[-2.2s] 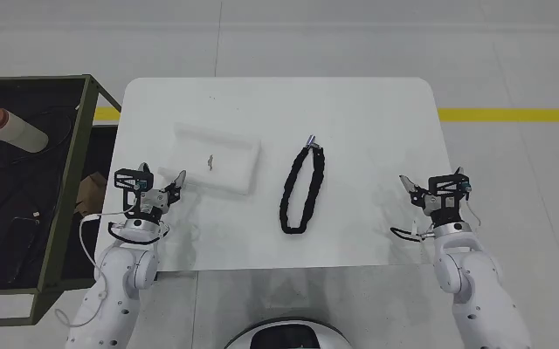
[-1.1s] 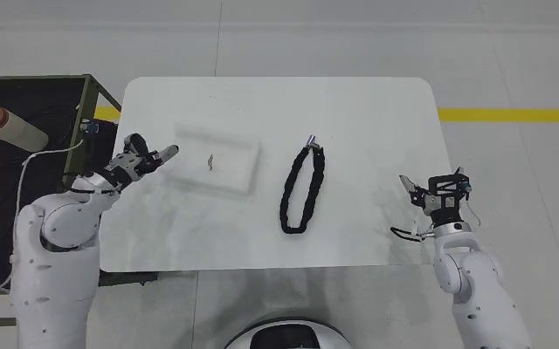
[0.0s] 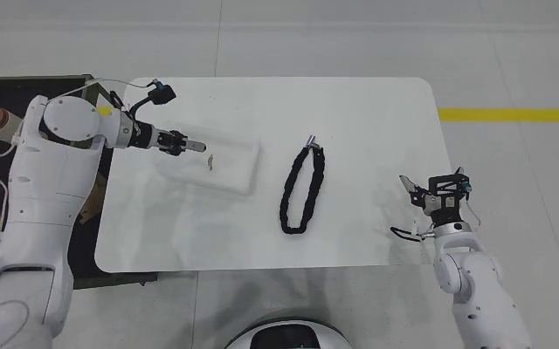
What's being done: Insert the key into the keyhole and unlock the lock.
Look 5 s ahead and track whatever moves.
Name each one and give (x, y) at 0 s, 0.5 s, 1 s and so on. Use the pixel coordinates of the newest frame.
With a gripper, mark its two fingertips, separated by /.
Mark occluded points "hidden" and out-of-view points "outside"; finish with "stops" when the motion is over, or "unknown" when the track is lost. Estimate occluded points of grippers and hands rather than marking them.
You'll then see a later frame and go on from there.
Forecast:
small metal key: (211, 162) (211, 162) (211, 162) (213, 158) (218, 147) (224, 136) (231, 140) (236, 146) stops
robot's left gripper: (180, 143)/(205, 148) (187, 146)/(222, 162) (201, 154)/(220, 163) (205, 156)/(216, 161) (210, 150)/(210, 151) (223, 130)/(224, 130) (230, 139)/(231, 139) stops
robot's right gripper: (401, 176)/(458, 170) (401, 176)/(458, 170) (401, 176)/(458, 170) (401, 176)/(458, 170) (401, 176)/(458, 170) (401, 176)/(458, 170) (401, 176)/(458, 170) (401, 176)/(458, 170) (344, 177)/(394, 154) (289, 173)/(339, 147) (270, 201)/(312, 186)

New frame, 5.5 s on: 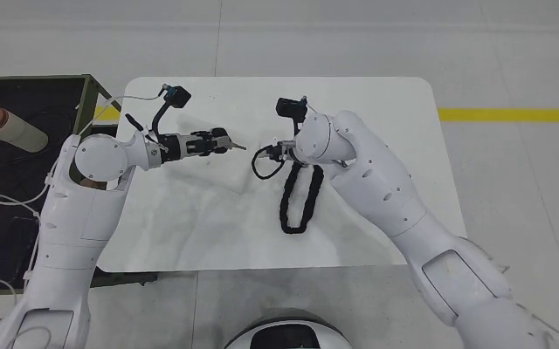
small metal key: (236, 146) (236, 146) (236, 146) (236, 146) (236, 146) (236, 146) (236, 146) (236, 146) (239, 144) (243, 142) (248, 148)
black chain lock with silver cylinder: (303, 186) (300, 184) (297, 183) (302, 168) (309, 151) (317, 144) (330, 139) (325, 152) (312, 172) (317, 171) (307, 176)
robot's right gripper: (258, 153)/(306, 159) (282, 152)/(313, 159) (288, 153)/(303, 156) (298, 141)/(299, 141) (318, 116)/(319, 117) (331, 75)/(332, 75) (354, 105)/(354, 104) (341, 125)/(341, 125) (310, 150)/(310, 150) (302, 156)/(302, 155) (300, 160)/(300, 160)

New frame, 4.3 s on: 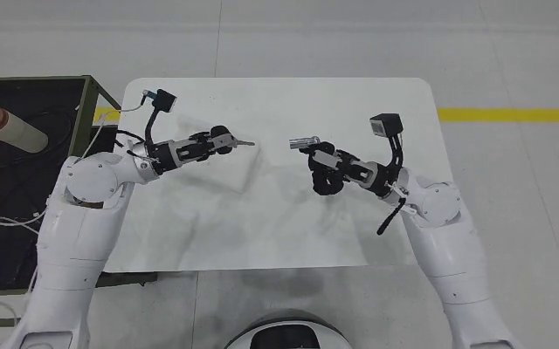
small metal key: (243, 142) (246, 146) (251, 151) (257, 156) (257, 157) (258, 158) stops
black chain lock with silver cylinder: (322, 164) (311, 174) (301, 179) (292, 184) (289, 184) (287, 184) (286, 185) (284, 185) (293, 182) stops
robot's left gripper: (234, 136)/(234, 137) (232, 143)/(232, 143) (241, 146)/(241, 146) (246, 150)/(246, 150) (246, 149)/(246, 149) (249, 152)/(249, 152) (252, 157)/(252, 158) (253, 158)/(253, 158) (245, 160)/(221, 157) (251, 162)/(237, 162) (250, 161)/(250, 161)
robot's right gripper: (312, 154)/(312, 154) (302, 155)/(302, 155) (294, 162)/(294, 162) (291, 166)/(291, 166) (289, 165)/(289, 165) (287, 167)/(287, 167) (284, 170)/(284, 169) (282, 171)/(282, 171) (295, 164)/(295, 164) (297, 167)/(297, 167) (290, 169)/(290, 168)

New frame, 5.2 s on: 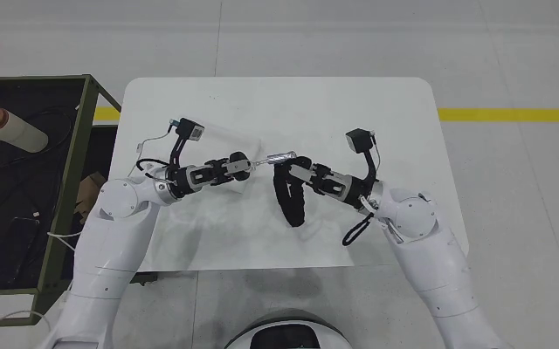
small metal key: (260, 162) (258, 165) (255, 168) (247, 156) (230, 127) (228, 134) (249, 174) (253, 178) (255, 175) stops
black chain lock with silver cylinder: (290, 187) (292, 186) (293, 185) (302, 177) (303, 184) (307, 184) (300, 189) (295, 192) (292, 192) stops
robot's left gripper: (250, 162)/(250, 162) (254, 169)/(254, 169) (253, 169)/(253, 169) (241, 157)/(241, 157) (237, 138)/(237, 139) (229, 143)/(230, 143) (248, 179)/(248, 180) (250, 175)/(250, 175) (252, 172)/(252, 171) (253, 174)/(254, 174) (254, 177)/(254, 177)
robot's right gripper: (289, 168)/(289, 168) (288, 172)/(288, 172) (292, 168)/(292, 168) (303, 163)/(303, 163) (306, 161)/(306, 161) (312, 162)/(312, 162) (302, 170)/(302, 170) (294, 173)/(294, 173) (291, 174)/(291, 174) (288, 176)/(288, 176) (288, 180)/(288, 180)

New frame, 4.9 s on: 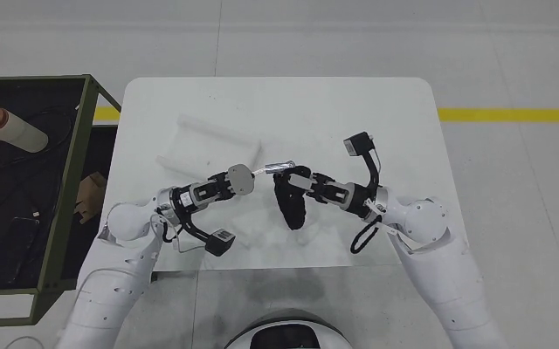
small metal key: (256, 173) (254, 180) (255, 186) (252, 189) (250, 191) (243, 181) (217, 150) (226, 150) (237, 148) (247, 160) (254, 169)
black chain lock with silver cylinder: (290, 192) (287, 201) (289, 201) (289, 202) (288, 203) (296, 191) (295, 198) (299, 193) (294, 192) (288, 193) (283, 194)
robot's left gripper: (255, 176)/(255, 176) (253, 184)/(254, 184) (256, 190)/(256, 190) (256, 198)/(256, 198) (254, 197)/(254, 197) (246, 186)/(247, 186) (215, 147)/(216, 148) (240, 158)/(240, 158) (228, 136)/(228, 136) (247, 158)/(246, 158) (252, 162)/(252, 162)
robot's right gripper: (288, 178)/(288, 178) (286, 185)/(286, 185) (286, 186)/(286, 186) (283, 190)/(283, 190) (286, 186)/(286, 186) (293, 180)/(292, 180) (297, 181)/(297, 181) (299, 177)/(299, 176) (294, 181)/(293, 181) (289, 178)/(289, 178) (284, 178)/(284, 178)

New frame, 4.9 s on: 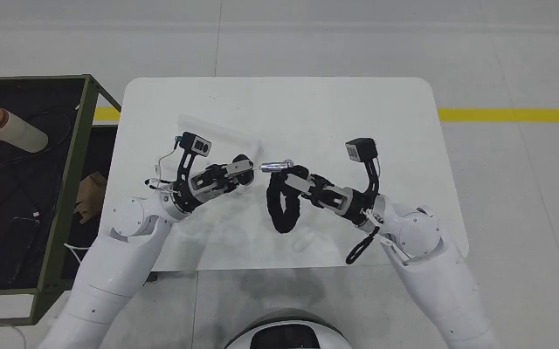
robot's left gripper: (252, 162)/(252, 162) (253, 164)/(253, 164) (254, 167)/(254, 167) (254, 170)/(254, 170) (258, 173)/(248, 169) (254, 179)/(217, 171) (243, 170)/(232, 167) (241, 170)/(241, 169) (246, 170)/(246, 170) (251, 173)/(250, 173) (253, 177)/(239, 173)

